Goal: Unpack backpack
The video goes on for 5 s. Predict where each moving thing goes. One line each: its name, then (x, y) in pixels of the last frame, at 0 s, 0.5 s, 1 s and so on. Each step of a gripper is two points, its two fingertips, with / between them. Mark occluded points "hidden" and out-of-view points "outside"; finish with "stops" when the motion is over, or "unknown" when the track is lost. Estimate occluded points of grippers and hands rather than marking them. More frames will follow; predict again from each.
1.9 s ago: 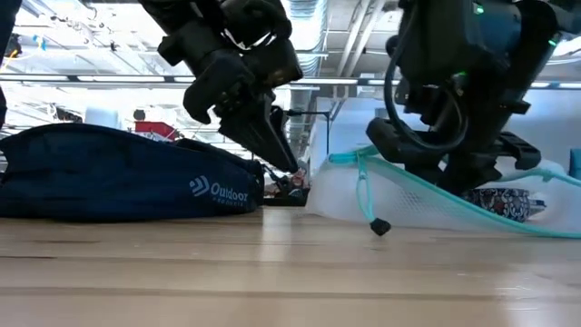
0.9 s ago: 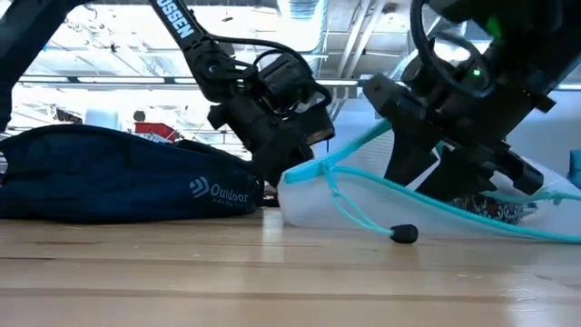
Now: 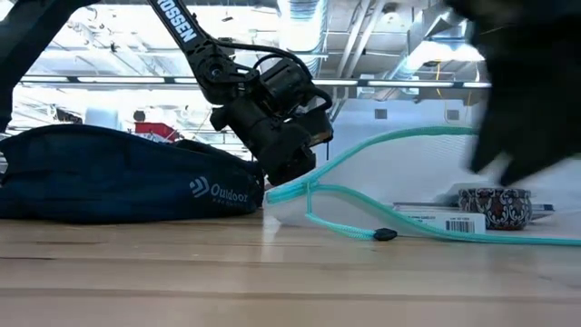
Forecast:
white mesh pouch with teal zipper: (434, 185) (436, 184) (430, 188) (431, 199) stops
patterned round tin: (495, 208) (495, 208) (497, 208) (476, 208) stops
playing card box with barcode: (439, 223) (440, 223) (517, 237) (565, 241) (565, 241) (565, 241) (565, 241) (565, 241) (565, 241) (559, 240) (554, 240)
small white box: hidden hidden (375, 213) (354, 213) stops
left gripper: (292, 200)/(301, 196) (292, 198)/(301, 194) (290, 203)/(300, 200) (314, 184)/(323, 180) (259, 95)/(323, 84) (254, 97)/(319, 102) (251, 100)/(310, 108) (249, 102)/(308, 112) stops
right gripper: (474, 173)/(504, 185) (404, 201)/(428, 204) (536, 216)/(567, 223) outside outside outside outside (526, 126)/(574, 156) (561, 137)/(579, 159) (568, 161)/(579, 178) (575, 186)/(579, 198)

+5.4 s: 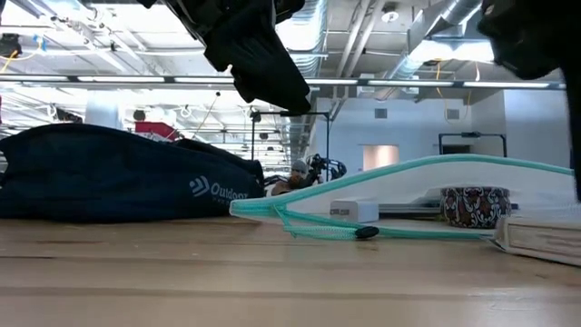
white mesh pouch with teal zipper: (431, 199) (431, 199) (431, 199) (431, 199) (431, 199) (431, 199) (431, 199) (431, 198) (430, 195) (427, 177) (424, 167)
playing card box with barcode: (550, 240) (556, 203) (553, 177) (520, 108) (449, 103) hidden hidden hidden hidden hidden hidden
left gripper: (248, 102)/(306, 113) (247, 102)/(304, 115) (246, 103)/(303, 116) (245, 103)/(303, 116) (242, 105)/(302, 118) (242, 106)/(301, 117) (269, 98)/(314, 107) (340, 118)/(348, 112) (388, 177)/(393, 170) (411, 153)/(417, 146) (413, 133)/(421, 127)
right gripper: (579, 205)/(579, 213) (579, 193)/(579, 199) (579, 186)/(576, 187) (549, 146)/(537, 138) (438, 145)/(448, 140) (423, 183)/(439, 184) (462, 103)/(474, 110) (531, 20)/(539, 52) (553, 44)/(558, 74) (565, 37)/(569, 83) outside

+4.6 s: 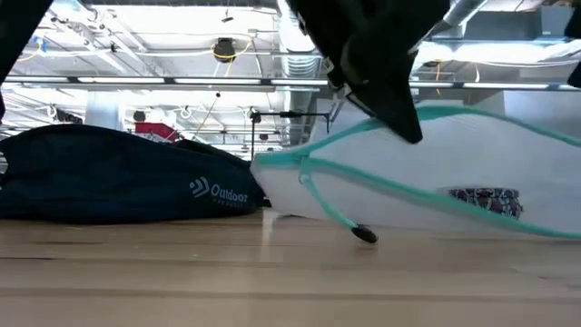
white mesh pouch with teal zipper: (427, 173) (423, 166) (402, 166) (378, 164) (341, 154) (304, 145) (326, 146) (357, 158) (345, 166) (322, 172) (300, 179)
patterned round tin: (485, 208) (481, 208) (466, 209) (454, 209) hidden hidden hidden hidden hidden hidden (397, 204)
left gripper: (414, 144)/(421, 137) (413, 131)/(421, 124) (413, 129)/(421, 123) (413, 123)/(422, 117) (418, 100)/(427, 95) (422, 77)/(431, 73) (400, 84)/(409, 80) (372, 104)/(381, 100) (350, 123)/(359, 118) (327, 135)/(336, 130) (304, 147)/(313, 142)
right gripper: (567, 35)/(571, 84) outside outside (453, 148)/(487, 161) (422, 167)/(450, 180) (390, 186)/(413, 200) (468, 194)/(494, 207) (507, 197)/(531, 208) (453, 170)/(474, 180) (429, 164)/(447, 177) (404, 158)/(419, 174)

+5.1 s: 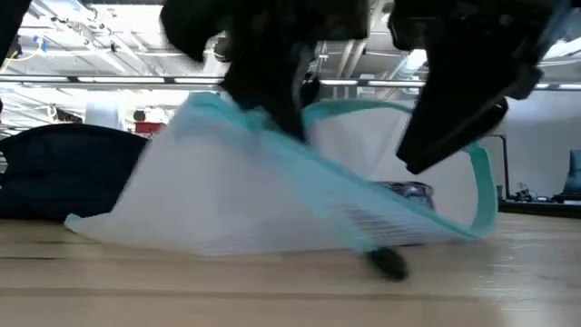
white mesh pouch with teal zipper: (295, 180) (277, 194) (257, 198) (247, 196) (249, 187) (247, 186) (233, 206) (222, 219) stops
patterned round tin: (397, 204) (363, 206) (349, 201) (353, 197) (386, 203) (404, 206) (395, 206) (387, 206) stops
left gripper: (300, 150)/(309, 144) (275, 147)/(286, 141) (248, 189)/(268, 181) (237, 204)/(261, 193) (237, 196)/(254, 189) (236, 193)/(250, 188) (239, 177)/(251, 172) (237, 130)/(250, 127) (217, 102)/(247, 101) (205, 84)/(246, 85) (205, 84)/(246, 85)
right gripper: (399, 157)/(413, 174) (349, 158)/(370, 173) (316, 178)/(346, 190) (340, 183)/(369, 198) (407, 165)/(428, 183) (421, 142)/(439, 163) (406, 170)/(423, 181) (425, 167)/(436, 178) (404, 159)/(417, 173) (399, 149)/(413, 167) (416, 134)/(431, 162)

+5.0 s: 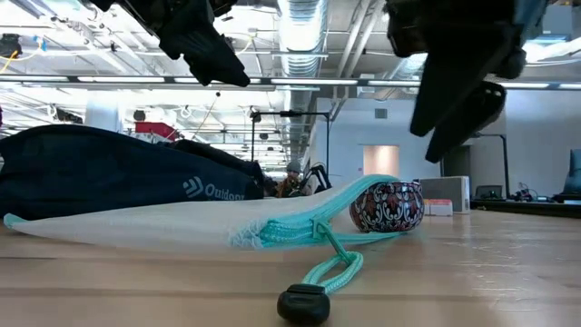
white mesh pouch with teal zipper: (222, 219) (222, 219) (216, 218) (210, 216) (204, 215) (223, 219) (227, 220) (227, 220) (227, 220) (221, 215) (210, 202)
patterned round tin: (387, 206) (387, 206) (380, 206) (373, 205) (367, 204) (430, 173) (460, 184) (483, 204) stops
left gripper: (205, 84)/(246, 85) (205, 84)/(246, 85) (198, 89)/(239, 92) (192, 93)/(231, 99) (185, 97)/(224, 105) (185, 98)/(224, 106) (179, 101)/(222, 108) (172, 104)/(219, 111) (193, 140)/(200, 136) (195, 163)/(206, 157) (195, 185)/(208, 176)
right gripper: (416, 134)/(431, 162) (399, 174)/(417, 183) (380, 190)/(406, 192) (362, 207)/(396, 201) (343, 223)/(386, 211) (410, 195)/(446, 180) (442, 196)/(469, 184) (466, 203)/(481, 197) (455, 202)/(476, 220) (349, 215)/(372, 213) (299, 175)/(327, 183)

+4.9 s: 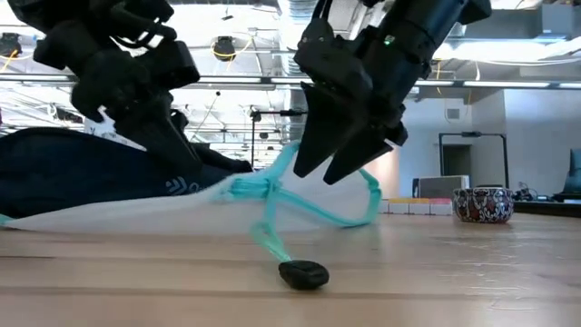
white mesh pouch with teal zipper: (211, 202) (207, 202) (250, 199) (272, 209) (277, 219) (279, 203) (286, 198) (253, 203) (206, 186) (205, 175) (197, 190)
navy Outdoor Products backpack: (113, 176) (107, 178) (101, 177) (98, 176) (98, 176) (98, 176) (97, 175) (97, 174) (95, 174) stops
left gripper: (196, 179)/(207, 170) (189, 207)/(211, 200) (210, 212)/(235, 204) (222, 216)/(249, 207) (227, 218)/(254, 209) (228, 215)/(253, 206) (226, 213)/(247, 204) (222, 210)/(238, 201) (217, 191)/(232, 184) (203, 190)/(219, 184) (184, 199)/(204, 193)
right gripper: (299, 176)/(328, 183) (298, 171)/(325, 183) (312, 182)/(338, 192) (364, 198)/(384, 205) (412, 211)/(426, 216) (354, 200)/(372, 207) (316, 200)/(334, 205) (289, 205)/(307, 210) (268, 179)/(288, 187) (255, 167)/(275, 175) (258, 186)/(277, 193)

